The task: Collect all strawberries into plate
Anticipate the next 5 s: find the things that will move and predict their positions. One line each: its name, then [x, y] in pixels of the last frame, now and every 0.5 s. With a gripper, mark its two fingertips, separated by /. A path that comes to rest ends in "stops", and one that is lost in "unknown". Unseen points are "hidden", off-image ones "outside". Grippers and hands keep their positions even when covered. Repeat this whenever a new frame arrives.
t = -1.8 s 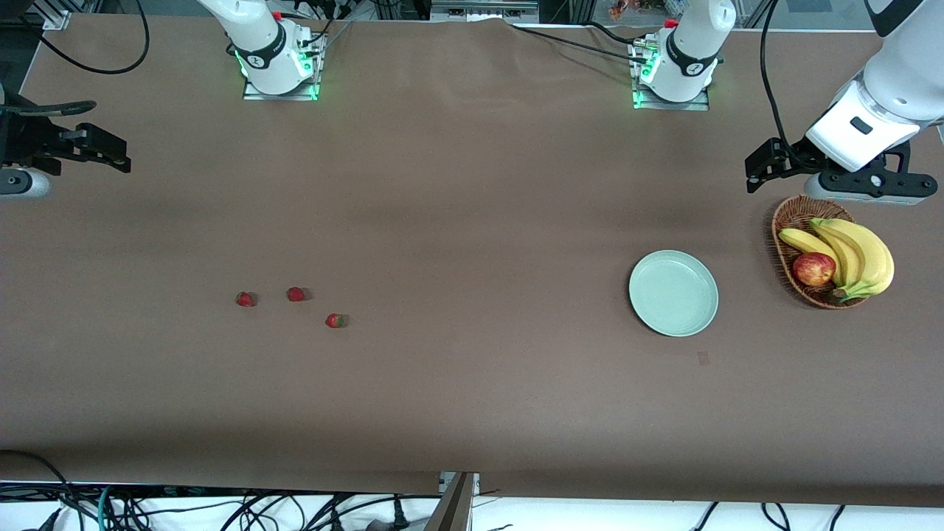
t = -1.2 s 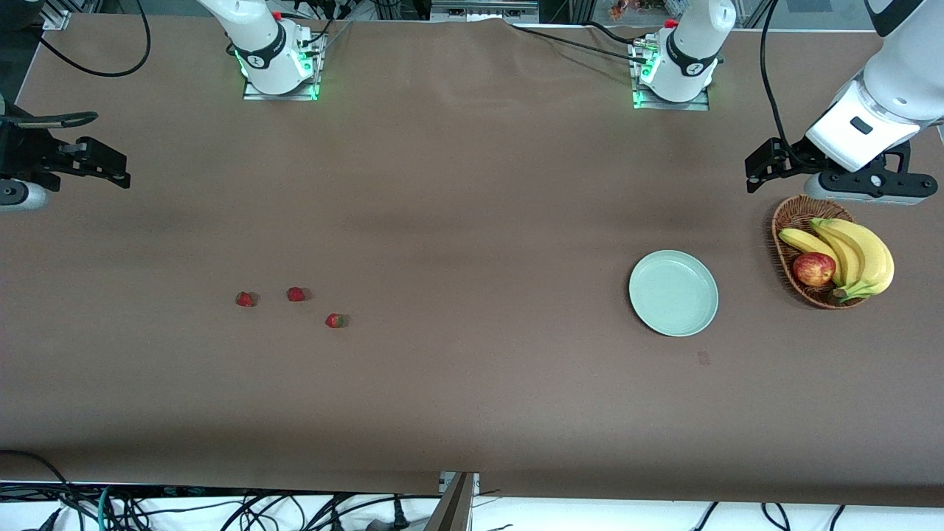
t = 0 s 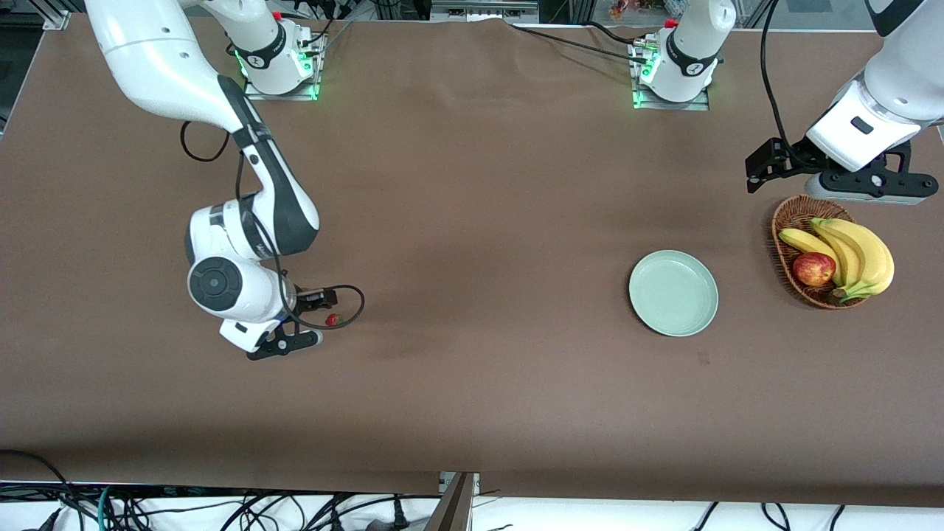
red strawberry: [335, 320] [335, 320] [335, 320] [336, 322] [397, 307] hidden hidden [544, 265] [544, 265] hidden hidden
robot's left gripper: [751, 188]/[809, 192] [751, 188]/[809, 192] [751, 188]/[809, 192] [751, 187]/[809, 192] [750, 187]/[809, 192] [750, 187]/[809, 192] [750, 187]/[809, 191] [739, 186]/[795, 190] [674, 215]/[722, 224] [555, 273]/[595, 281] [528, 269]/[565, 274]
robot's right gripper: [284, 315]/[326, 305] [305, 320]/[343, 311] [310, 323]/[342, 315] [320, 322]/[336, 319] [379, 311]/[395, 310] [495, 278]/[511, 279] [539, 255]/[554, 256] [529, 267]/[555, 268] [453, 309]/[495, 312] [366, 320]/[410, 318] [264, 316]/[306, 309]

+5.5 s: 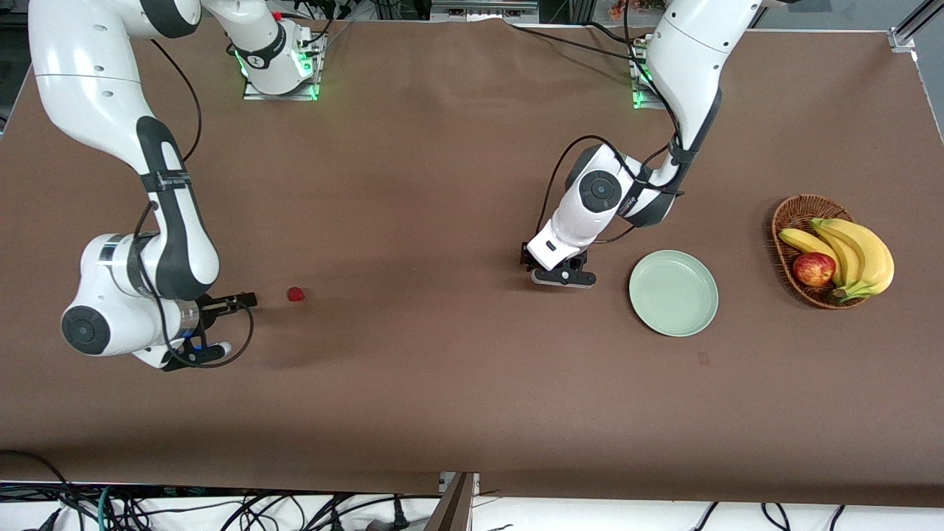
red strawberry: hidden hidden hidden hidden hidden [440, 299] [521, 277] hidden hidden hidden hidden
robot's left gripper: [528, 267]/[555, 270] [547, 267]/[561, 269] [616, 269]/[632, 274] [673, 280]/[687, 287] [663, 278]/[684, 290] [655, 275]/[691, 295] [635, 275]/[672, 292] [621, 273]/[659, 287] [614, 272]/[652, 283] [547, 271]/[586, 272] [525, 276]/[562, 277]
robot's right gripper: [214, 310]/[252, 301] [224, 307]/[260, 298] [231, 303]/[253, 297] [236, 304]/[249, 300] [321, 307]/[336, 304] [444, 301]/[457, 303] [514, 278]/[526, 281] [529, 267]/[546, 270] [493, 288]/[530, 297] [404, 304]/[447, 307] [310, 306]/[353, 300]

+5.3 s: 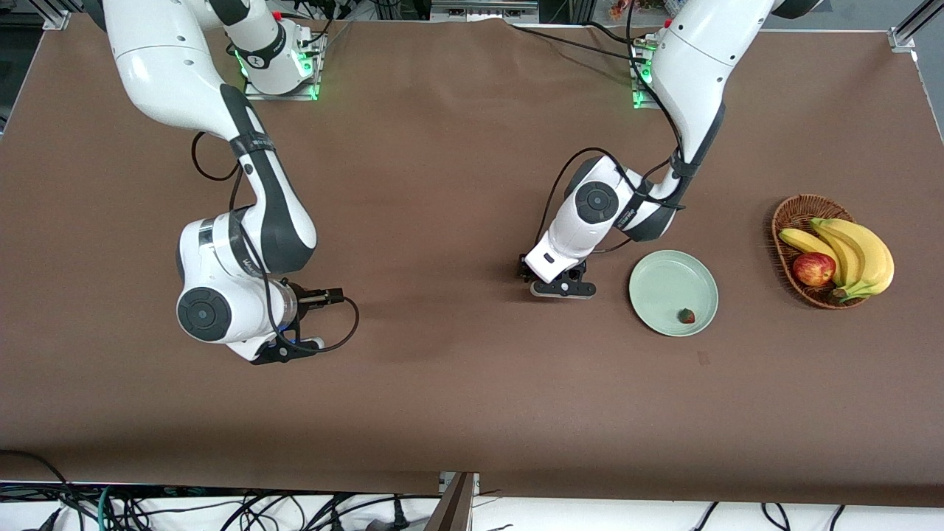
red strawberry: hidden hidden [297, 294] hidden hidden hidden [415, 300] [493, 287] [516, 279] [538, 271] hidden
robot's left gripper: [526, 278]/[555, 279] [540, 277]/[552, 278] [612, 272]/[626, 273] [658, 278]/[671, 283] [643, 275]/[675, 288] [636, 276]/[674, 290] [636, 276]/[675, 290] [632, 273]/[671, 287] [626, 272]/[664, 285] [601, 274]/[640, 283] [537, 267]/[574, 265]
robot's right gripper: [293, 304]/[334, 297] [285, 304]/[325, 297] [278, 305]/[316, 298] [275, 296]/[312, 289] [287, 293]/[302, 290] [296, 296]/[310, 293] [417, 298]/[431, 299] [513, 275]/[527, 277] [533, 267]/[553, 269] [480, 290]/[520, 296] [375, 286]/[419, 288]

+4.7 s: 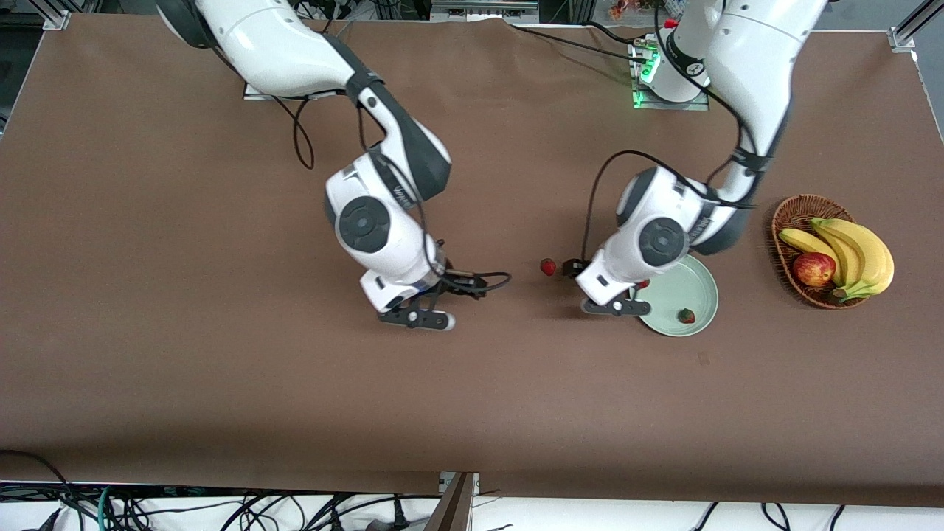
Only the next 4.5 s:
red strawberry: [549, 267] hidden hidden hidden hidden hidden hidden [670, 305] stops
robot's left gripper: [570, 273]/[609, 275] [538, 267]/[574, 265] [544, 270]/[561, 269] [562, 269]/[575, 268] [626, 276]/[640, 278] [665, 284]/[679, 290] [648, 280]/[686, 296] [669, 268]/[715, 286] [726, 216]/[786, 232] [766, 204]/[825, 215]
robot's right gripper: [432, 290]/[474, 295] [326, 284]/[372, 286] [185, 260]/[237, 259] [87, 207]/[145, 208] [104, 188]/[163, 187] [98, 155]/[160, 152] [93, 155]/[155, 153] [83, 160]/[146, 159] stops

